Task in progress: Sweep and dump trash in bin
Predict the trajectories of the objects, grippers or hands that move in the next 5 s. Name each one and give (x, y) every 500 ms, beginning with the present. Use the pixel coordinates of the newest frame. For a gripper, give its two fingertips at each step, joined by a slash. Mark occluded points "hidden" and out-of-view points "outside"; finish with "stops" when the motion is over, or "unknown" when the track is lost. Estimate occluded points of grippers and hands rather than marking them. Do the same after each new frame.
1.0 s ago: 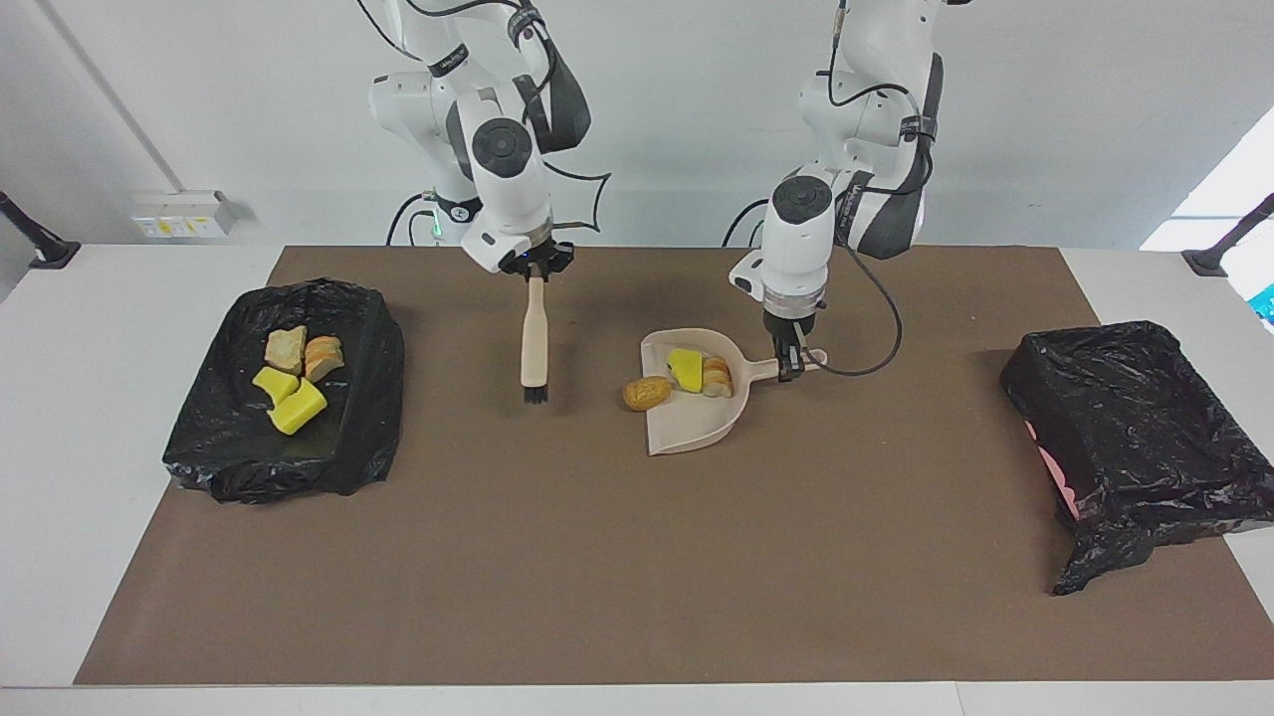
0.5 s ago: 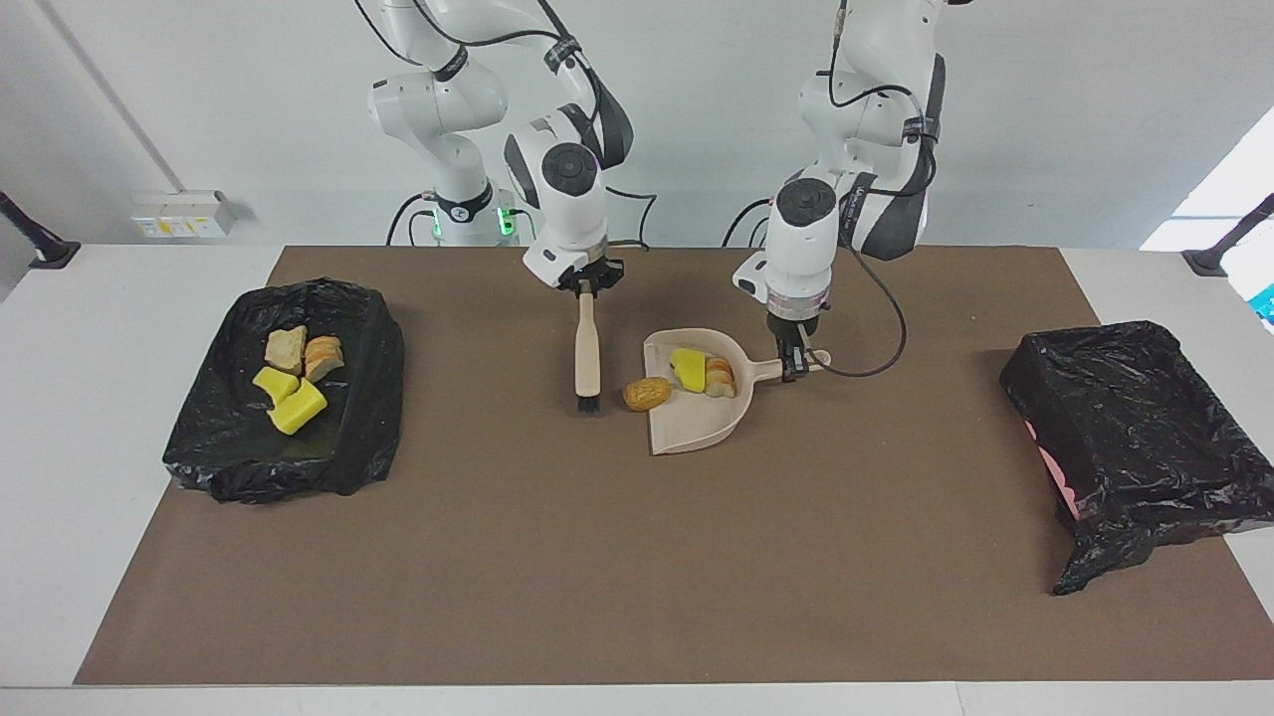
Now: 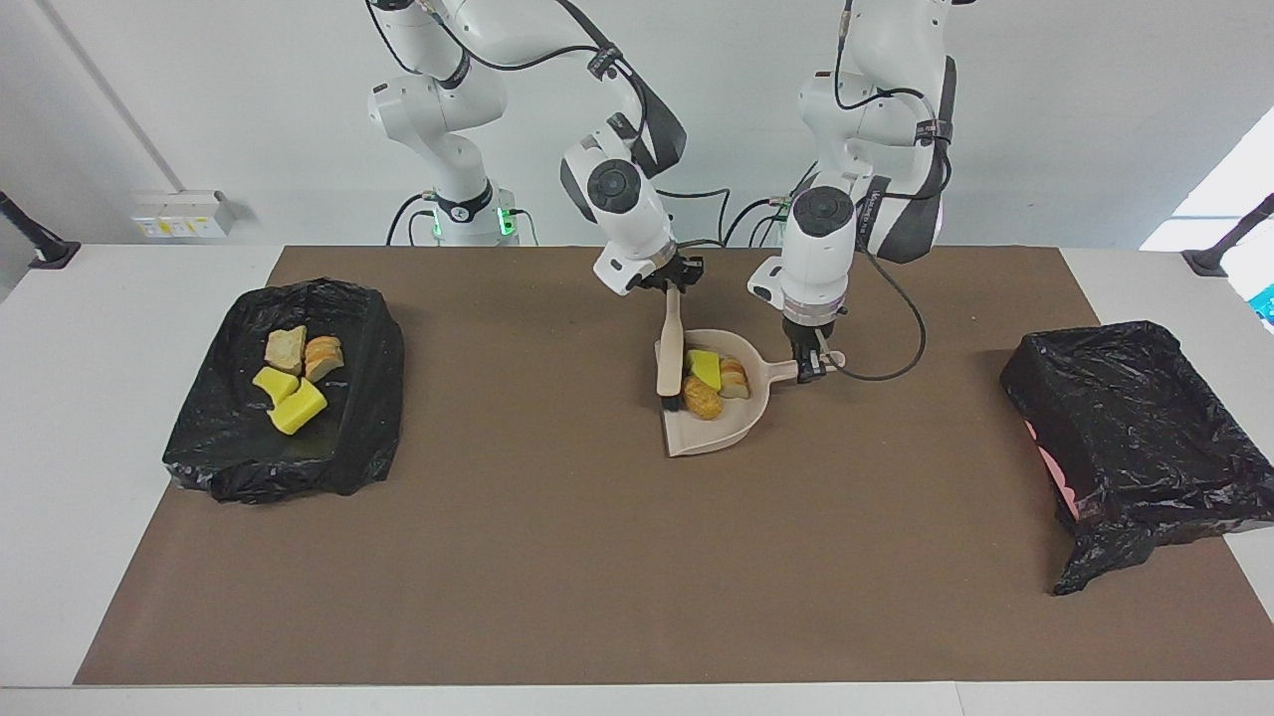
beige hand brush with black bristles: (671, 348) (677, 344) (675, 326) (656, 291) stops
beige dustpan: (723, 390) (744, 392) (824, 402) (916, 387) (1021, 381) (1144, 376) (1202, 376) (1222, 370) (1239, 368) (1221, 371) (1173, 398)
oval brown bread roll: (701, 398) (727, 406) (808, 416) (901, 403) (1013, 396) (1146, 389) (1200, 394) (1199, 412) (1194, 446) hidden hidden
yellow sponge piece: (703, 368) (727, 372) (808, 380) (895, 367) (997, 361) (1115, 352) (1174, 354) (1147, 361) (1107, 376) hidden hidden
small croissant piece: (733, 376) (756, 380) (842, 386) (932, 375) (1036, 368) (1155, 354) (1218, 350) (1190, 359) (1149, 375) hidden hidden
robot's left gripper: (798, 367)/(803, 382) (822, 371)/(826, 386) (913, 372)/(919, 389) (1009, 365)/(1017, 382) (1113, 343)/(1127, 358) (1239, 317)/(1262, 331) outside outside outside outside outside
robot's right gripper: (666, 292)/(679, 291) (666, 289)/(679, 287) (665, 273)/(679, 272) (647, 242)/(660, 242) (642, 250)/(655, 251) (630, 254)/(663, 254) (597, 295)/(648, 297) (534, 306)/(595, 312) (445, 257)/(512, 269) (362, 232)/(426, 250) (248, 202)/(312, 215)

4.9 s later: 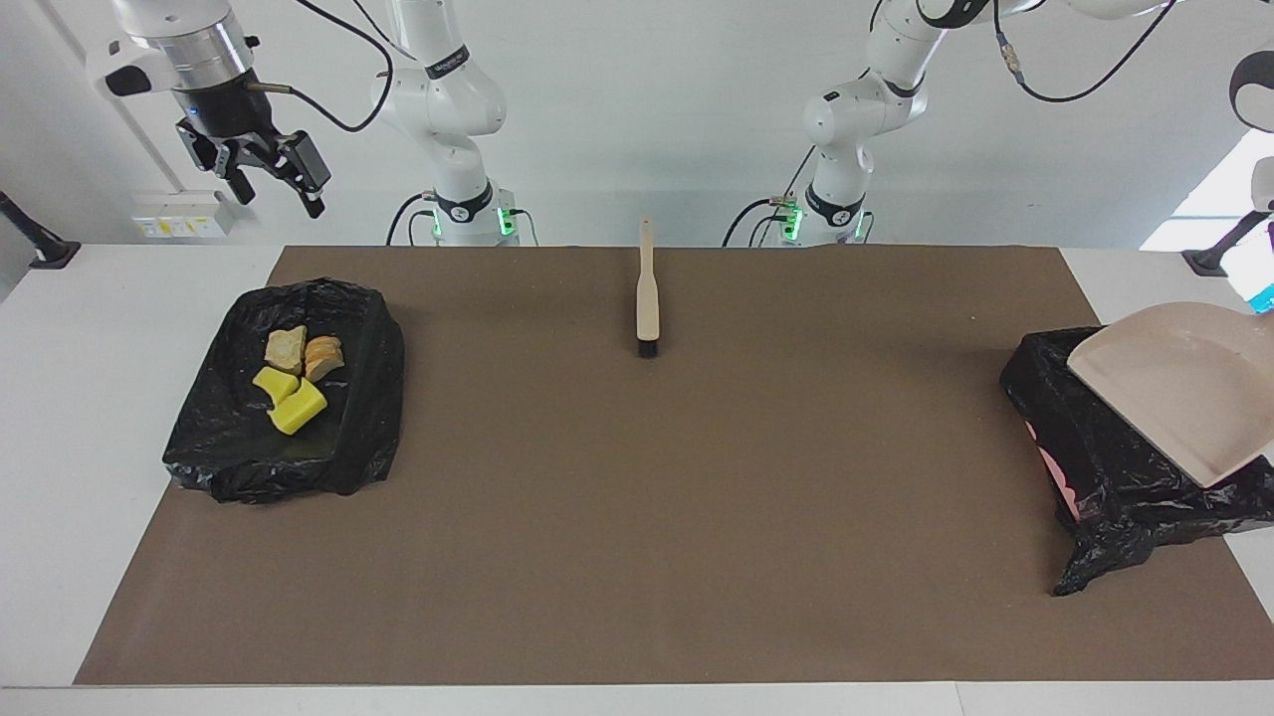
beige dustpan: (1188, 388) (1059, 460) (924, 506) (790, 519) (682, 512) (661, 521) stops
robot's left gripper: outside (1114, 365)/(1140, 378) (941, 406)/(965, 413) (786, 420)/(808, 424) (676, 417)/(697, 419) (651, 434)/(671, 435) (650, 431)/(698, 432) (757, 393)/(820, 393) (914, 313)/(984, 317) (1002, 262)/(1075, 266) (998, 238)/(1071, 243)
robot's right gripper: (254, 200)/(319, 213) (253, 235)/(315, 248) (285, 239)/(350, 249) (291, 240)/(356, 249) (306, 240)/(373, 247) stops

